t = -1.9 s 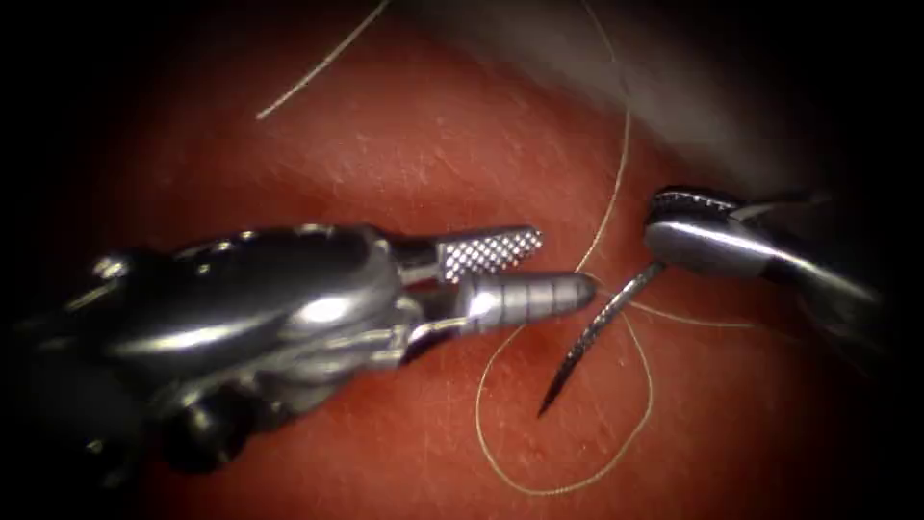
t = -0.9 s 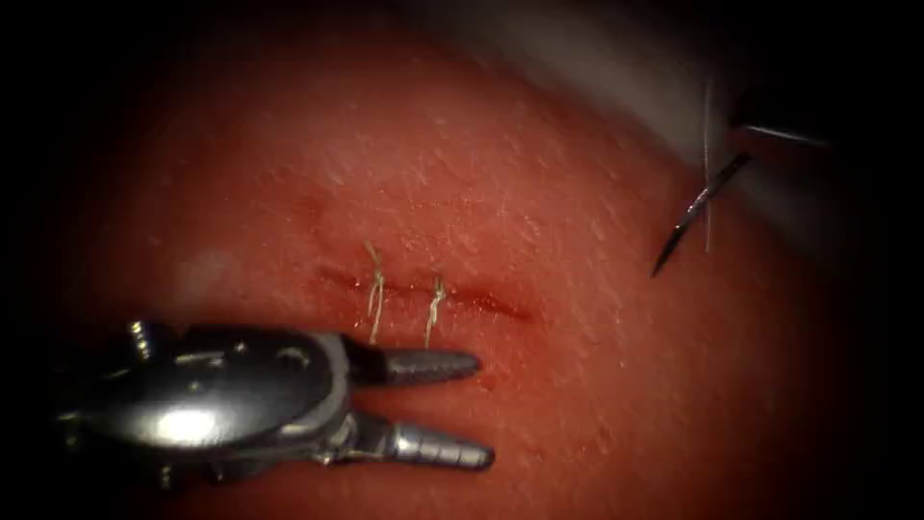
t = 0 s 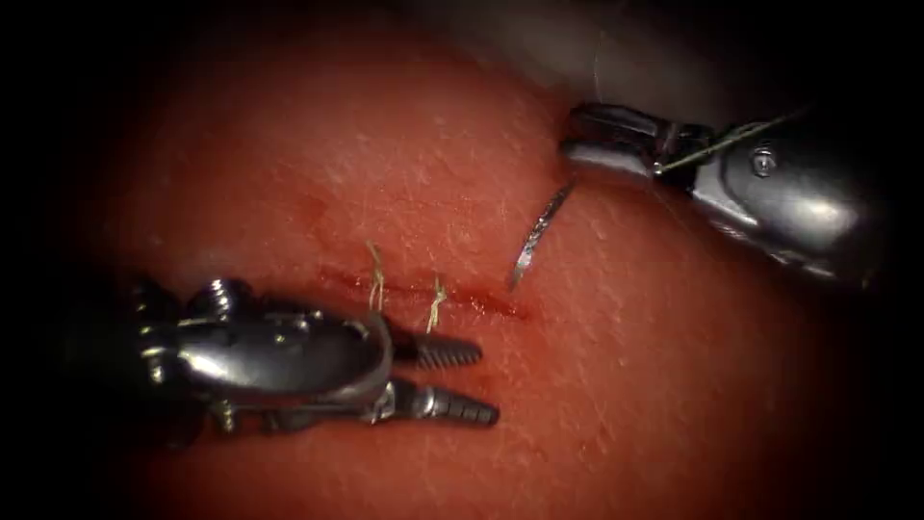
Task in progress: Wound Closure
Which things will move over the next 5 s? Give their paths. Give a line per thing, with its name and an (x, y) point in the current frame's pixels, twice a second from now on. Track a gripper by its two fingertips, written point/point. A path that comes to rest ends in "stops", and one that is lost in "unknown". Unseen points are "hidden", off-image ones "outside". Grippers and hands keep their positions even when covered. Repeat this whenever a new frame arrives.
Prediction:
curved suture needle: (570, 202) (546, 195) (534, 195) (534, 211) (508, 253) (485, 312) (495, 331) (489, 342) (491, 334) (502, 286) (484, 289)
pale suture thread: (664, 108) (650, 108) (642, 116) (642, 123) (628, 159) (599, 195) (605, 203) (599, 209) (602, 207) (606, 181) (577, 166)
left gripper: (481, 352)/(498, 416) (484, 360)/(501, 419) (482, 361)/(498, 420) (478, 360)/(494, 419) (484, 352)/(501, 413) (487, 354)/(504, 412) (481, 350)/(498, 407) (475, 355)/(492, 412) (463, 370)/(478, 425) (458, 394)/(472, 448) (440, 390)/(455, 441)
right gripper: (573, 113)/(560, 149) (537, 111)/(524, 152) (523, 114)/(513, 155) (521, 140)/(511, 179) (491, 188)/(482, 225) (448, 256)/(439, 290) (456, 273)/(446, 308) (449, 285)/(439, 321) (453, 277)/(443, 313) (487, 222)/(476, 260) (458, 220)/(448, 256)

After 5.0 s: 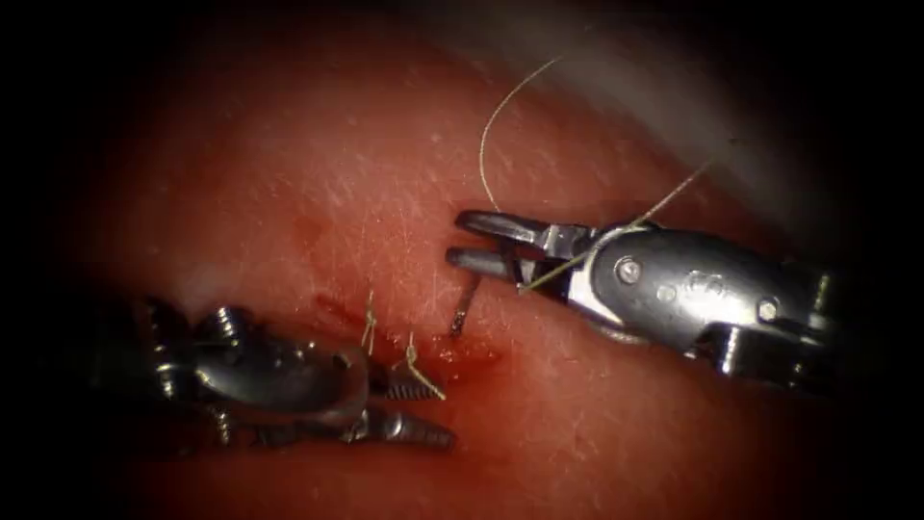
curved suture needle: (484, 289) (473, 292) (463, 297) (452, 307) (446, 354) (476, 312) (466, 310) (443, 357) (469, 311) (477, 290) (474, 286)
pale suture thread: (577, 166) (564, 154) (554, 144) (543, 137) (552, 137) (552, 131) (547, 132) (552, 144) (565, 144) (566, 143) (558, 140)
left gripper: (440, 390)/(455, 441) (433, 389)/(448, 439) (422, 393)/(440, 442) (412, 398)/(431, 447) (407, 390)/(424, 443) (411, 384)/(422, 436) (411, 384)/(420, 436) (407, 384)/(416, 436) (493, 373)/(482, 448) (520, 363)/(504, 434) (509, 355)/(496, 404)
right gripper: (458, 220)/(448, 256) (450, 215)/(442, 248) (442, 222)/(435, 252) (429, 237)/(422, 266) (416, 293)/(413, 322) (450, 256)/(448, 281) (441, 262)/(439, 286) (416, 312)/(427, 347) (479, 270)/(493, 317) (504, 255)/(520, 307) (505, 259)/(520, 312)

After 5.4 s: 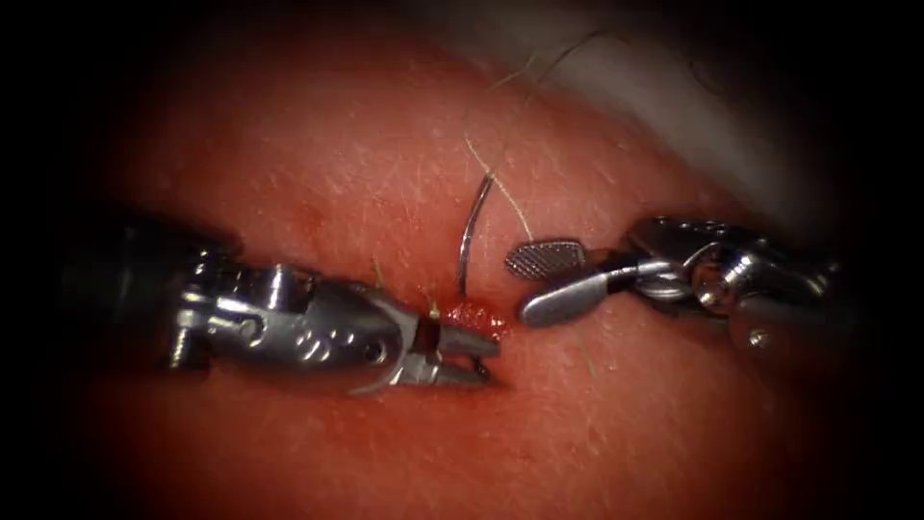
curved suture needle: (471, 282) (463, 351) (486, 337) (517, 300) (547, 264) (541, 250) (536, 235) (536, 238) (508, 248) (524, 271) (539, 293)
pale suture thread: (552, 137) (552, 155) (545, 169) (536, 182) (527, 195) (525, 193) (523, 191) (523, 191) (523, 195) stops
left gripper: (500, 348)/(489, 380) (506, 413)/(500, 445) (527, 405)/(521, 438) (552, 379)/(543, 412) (577, 352)/(566, 387) (570, 339)/(560, 373) (562, 325)/(554, 358) (563, 328)/(554, 363) (536, 306)/(523, 380) (500, 320)/(495, 383) (465, 334)/(468, 385)
right gripper: (505, 261)/(520, 315) (513, 260)/(528, 315) (542, 254)/(561, 304) (576, 246)/(599, 290) (611, 238)/(638, 276) (573, 235)/(595, 253) (536, 231)/(552, 231) (492, 212)/(517, 212) (481, 225)/(482, 228) (505, 223)/(504, 237) (529, 221)/(527, 246)

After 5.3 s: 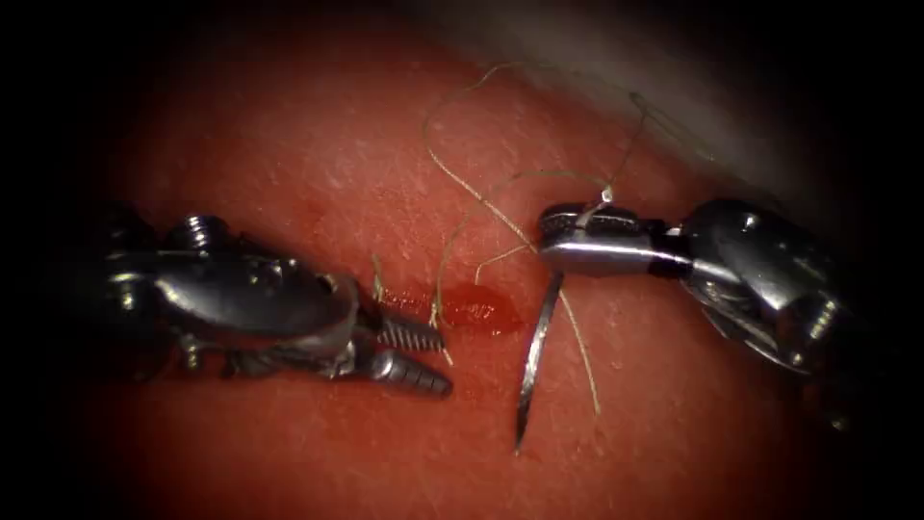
curved suture needle: (549, 306) (548, 313) (547, 321) (543, 313) (538, 305) (520, 288) (482, 257) (462, 267) stops
pale suture thread: (527, 202) (526, 204) (524, 207) (522, 209) (521, 212) (516, 215) (505, 217) (502, 209) (506, 211) stops
left gripper: (443, 342)/(452, 387) (459, 339)/(461, 355) (478, 299)/(479, 313) (463, 313)/(463, 326) (449, 327)/(447, 339) (437, 338)/(433, 350) (429, 347)/(423, 357) (427, 345)/(422, 355) (434, 365)/(428, 376) (440, 385)/(435, 397) (446, 404)/(442, 417)
right gripper: (543, 220)/(540, 251) (541, 225)/(538, 257) (539, 231)/(536, 263) (533, 223)/(530, 256) (528, 214)/(525, 248) (512, 196)/(506, 231) (478, 163)/(469, 199) (458, 173)/(449, 207) (458, 182)/(449, 215) (458, 191)/(450, 223) (458, 199)/(450, 231)

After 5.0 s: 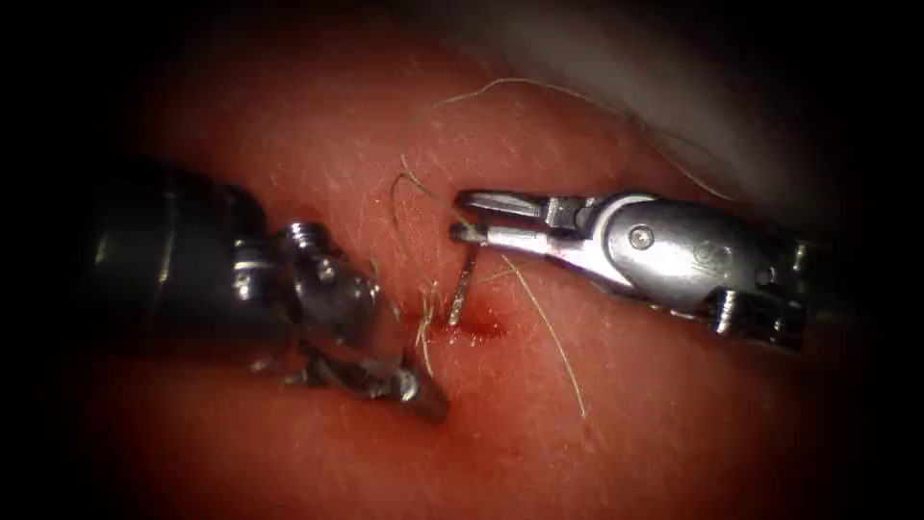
curved suture needle: (463, 273) (474, 280) (474, 292) (479, 289) (476, 291) (470, 298) (460, 311) (462, 315) (460, 313) (459, 312) (468, 313)
pale suture thread: (513, 214) (512, 214) (508, 217) (509, 217) (507, 217) (501, 220) (494, 228) (495, 232) (493, 235) (491, 238) (498, 227)
left gripper: (446, 404)/(442, 417) (444, 407)/(439, 420) (443, 406)/(439, 419) (449, 414)/(445, 427) (450, 418)/(445, 430) (445, 422)/(439, 434) (433, 427)/(427, 438) stops
right gripper: (458, 199)/(450, 231) (459, 209)/(453, 242) (452, 221)/(449, 254) (460, 208)/(456, 241) (458, 202)/(453, 235) (449, 207)/(445, 239) (435, 227)/(431, 257) (438, 234)/(434, 263) (435, 244)/(431, 269) (432, 253)/(427, 274) (442, 264)/(438, 280)

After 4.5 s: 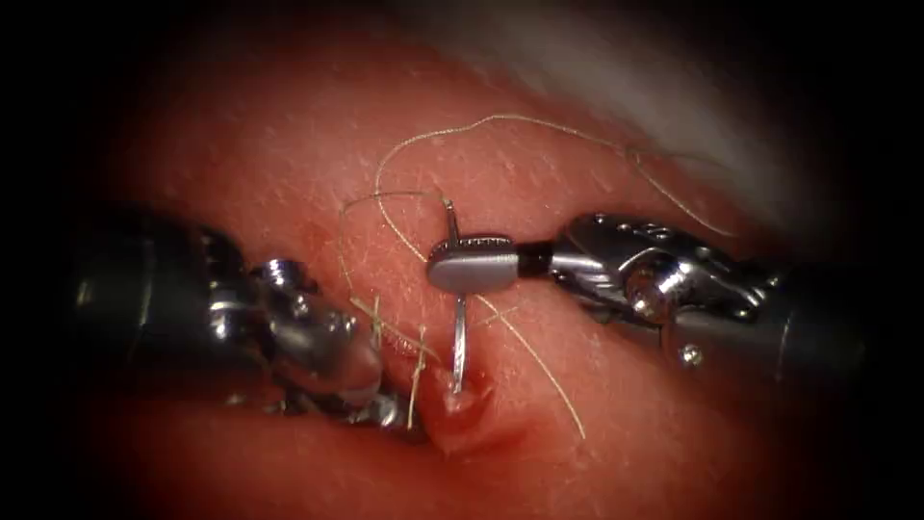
curved suture needle: (459, 312) (468, 313) (477, 315) (487, 316) (479, 322) (478, 315) (459, 347) (451, 432) (448, 404) (416, 342) (401, 306)
pale suture thread: (491, 238) (498, 227) (505, 216) (513, 205) (514, 205) (511, 205) (518, 214) (526, 217) (535, 209) stops
left gripper: (427, 429)/(422, 441) (429, 424)/(423, 437) (430, 418)/(425, 433) (432, 413)/(427, 429) (458, 386)/(448, 429) (500, 370)/(488, 434) (510, 393)/(505, 438) (507, 475)/(499, 502) (482, 484)/(465, 518) (442, 445)/(426, 498) (422, 418)/(407, 475)
right gripper: (432, 253)/(427, 274) (442, 264)/(438, 280) (453, 275)/(449, 286) (463, 286)/(461, 292) (452, 304)/(462, 309) (465, 293)/(478, 299) (494, 268)/(513, 287) (498, 261)/(521, 298) (497, 294)/(521, 362) (486, 295)/(494, 386) (449, 329)/(448, 362)

